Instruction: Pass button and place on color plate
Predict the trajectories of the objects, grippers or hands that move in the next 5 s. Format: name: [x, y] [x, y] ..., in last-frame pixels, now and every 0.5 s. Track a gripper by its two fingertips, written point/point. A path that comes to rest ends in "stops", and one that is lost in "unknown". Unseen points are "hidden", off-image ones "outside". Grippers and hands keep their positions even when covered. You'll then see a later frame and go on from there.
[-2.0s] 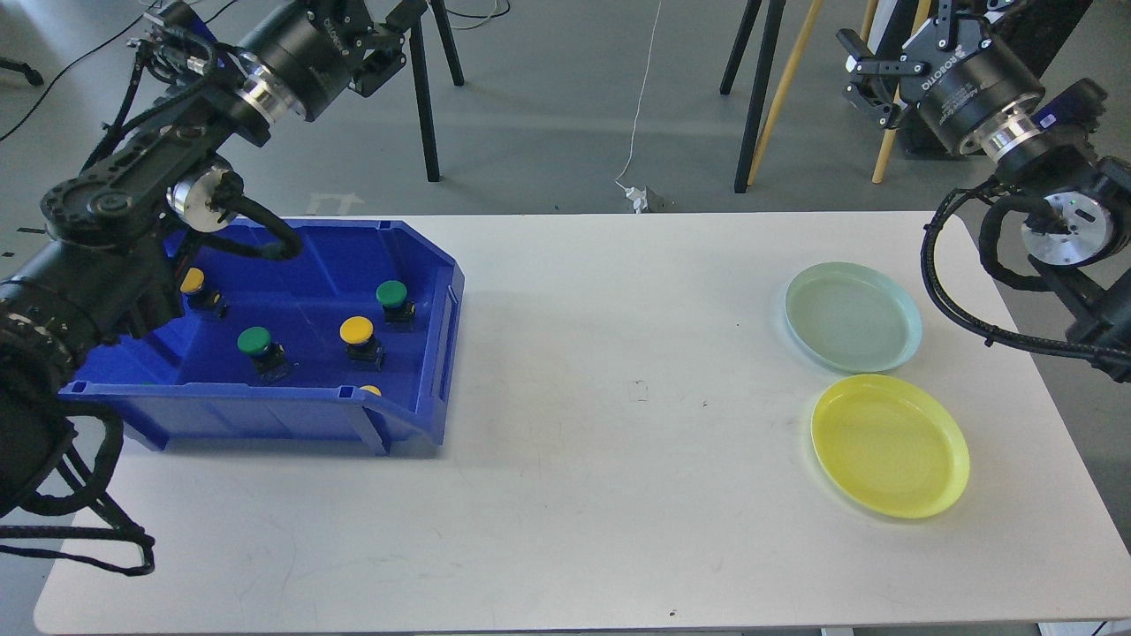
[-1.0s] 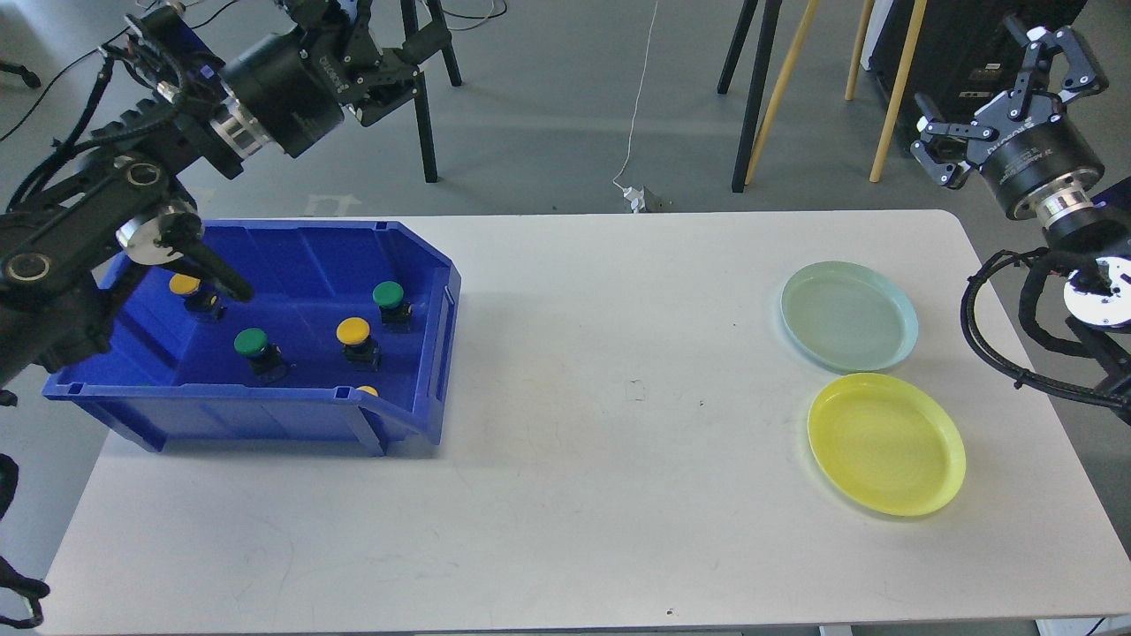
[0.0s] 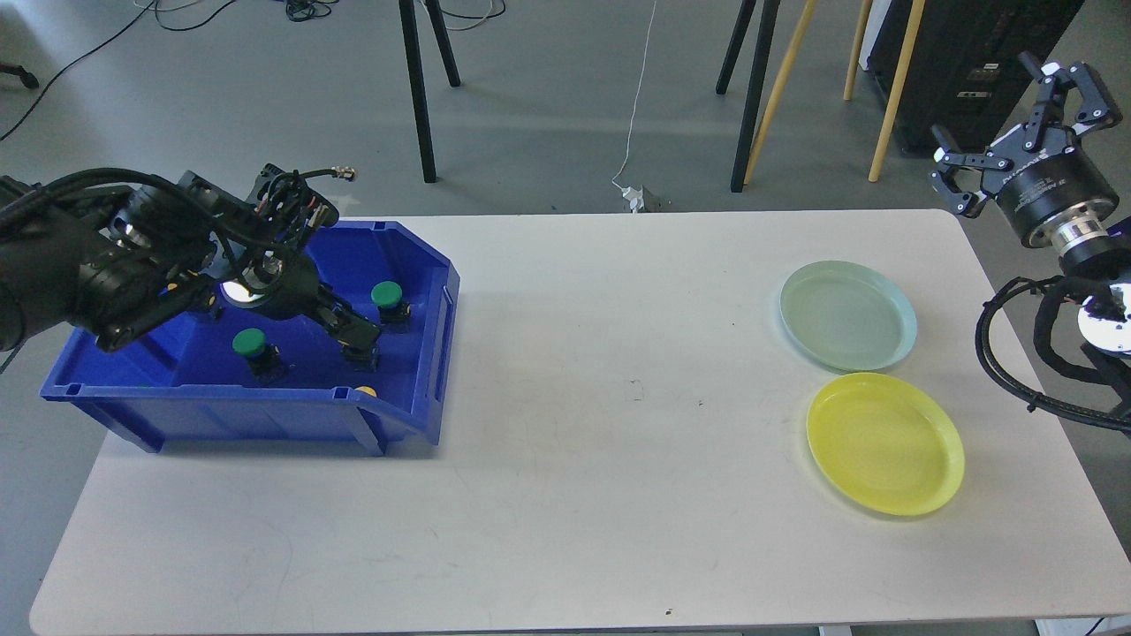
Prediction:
yellow push button: [360, 343] [360, 343] [374, 325] [479, 190] [611, 77] [701, 118] [700, 118] [696, 134] stops
robot's left gripper: [364, 334]/[315, 297] [368, 343]/[330, 317] [349, 339]/[345, 337] [321, 247]/[316, 244] [605, 82]/[602, 85] [677, 125]/[674, 129] stops
robot's right gripper: [1024, 59]/[942, 125] [1024, 73]/[943, 138] [1023, 90]/[944, 153] [1038, 94]/[956, 156] [949, 81]/[878, 165] [803, 96]/[747, 176] [713, 100]/[686, 153] [702, 122]/[701, 122] [720, 100]/[704, 129] [747, 85]/[695, 166] [749, 93]/[698, 174]

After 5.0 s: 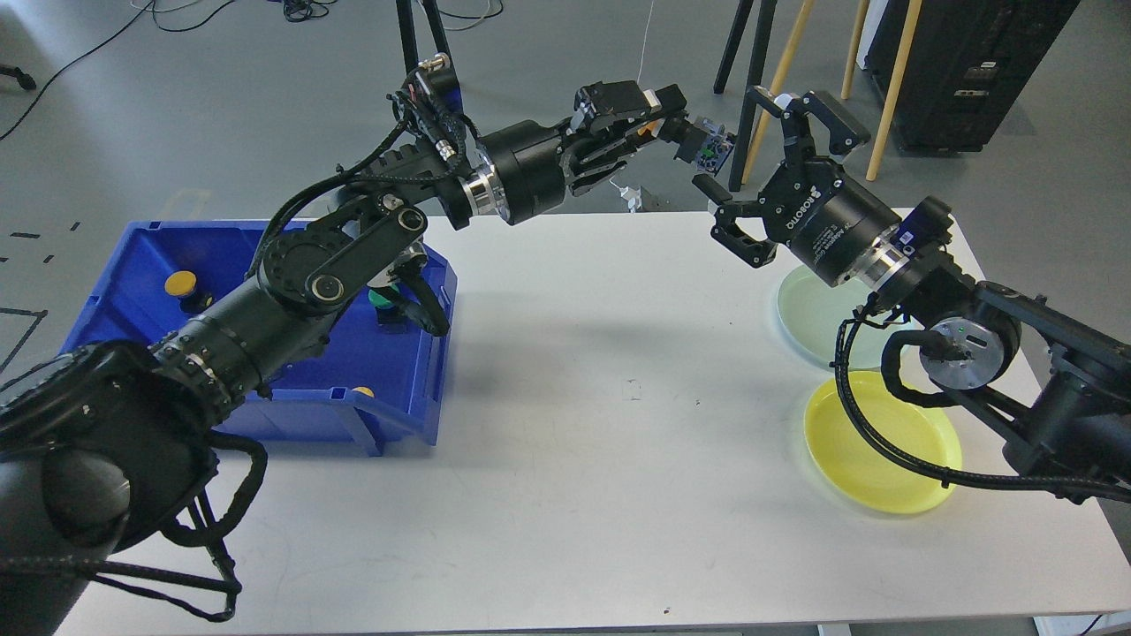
yellow push button: [689, 136] [691, 136] [692, 138] [803, 230] [863, 428] [868, 458] stops
green push button: hidden hidden hidden [258, 353] [258, 353] [258, 353] [258, 353] [258, 353] [274, 348] [487, 148] [631, 146]
robot's left gripper: [669, 122]/[667, 126] [669, 121]/[667, 125] [666, 89]/[648, 146] [545, 23]/[547, 93] [377, 146]/[331, 156] [272, 263]/[213, 231] [262, 326]/[204, 294] [264, 358]/[226, 339] [256, 342]/[254, 340] [451, 138]/[450, 138] [629, 159]/[628, 160]
robot's right gripper: [748, 94]/[697, 174] [689, 133]/[688, 135] [695, 135]/[695, 136] [820, 259]/[820, 259] [916, 433]/[838, 450] [1009, 254]/[911, 269] [1059, 159]/[952, 188] [1057, 179]/[952, 206] [1055, 200]/[951, 225] [1012, 151]/[934, 218] [797, 117]/[770, 183]

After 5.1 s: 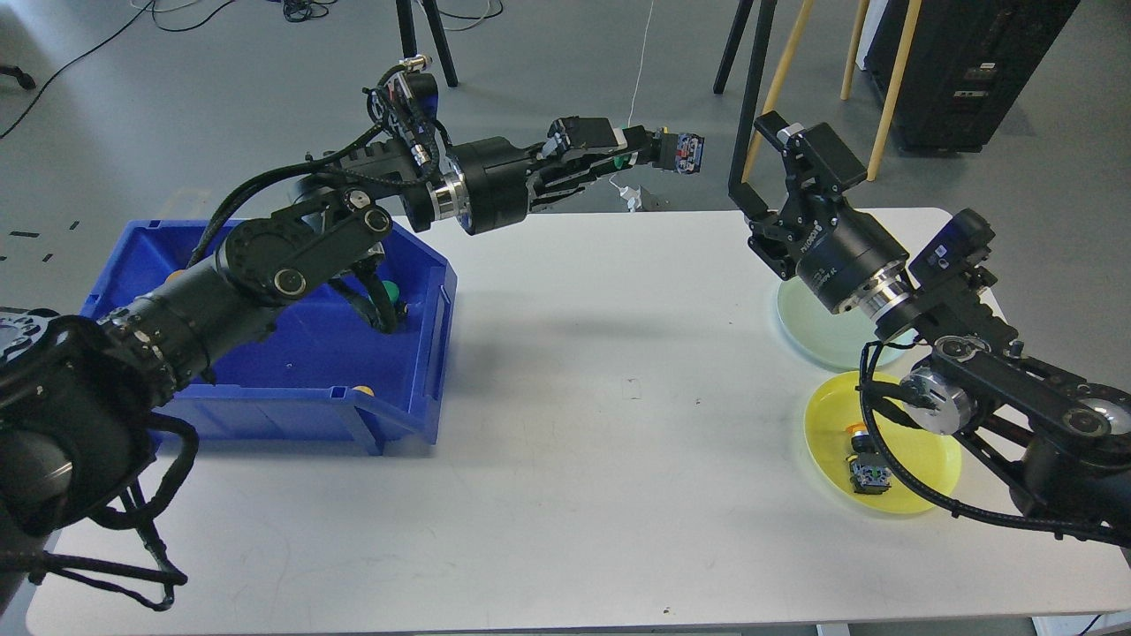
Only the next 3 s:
green push button: [661, 150] [663, 152] [662, 151] [661, 149] [702, 156] [867, 243] [887, 313]
robot's left gripper: [629, 158]/[628, 160] [632, 160]/[631, 161] [632, 160]/[630, 162] [638, 153]/[625, 170] [628, 114]/[604, 166] [598, 83]/[582, 142] [540, 72]/[536, 136]
robot's right gripper: [759, 121]/[734, 186] [698, 127]/[675, 190] [683, 115]/[669, 155] [666, 135]/[665, 138] [699, 128]/[699, 129] [889, 270]/[889, 270] [932, 296]/[870, 335]

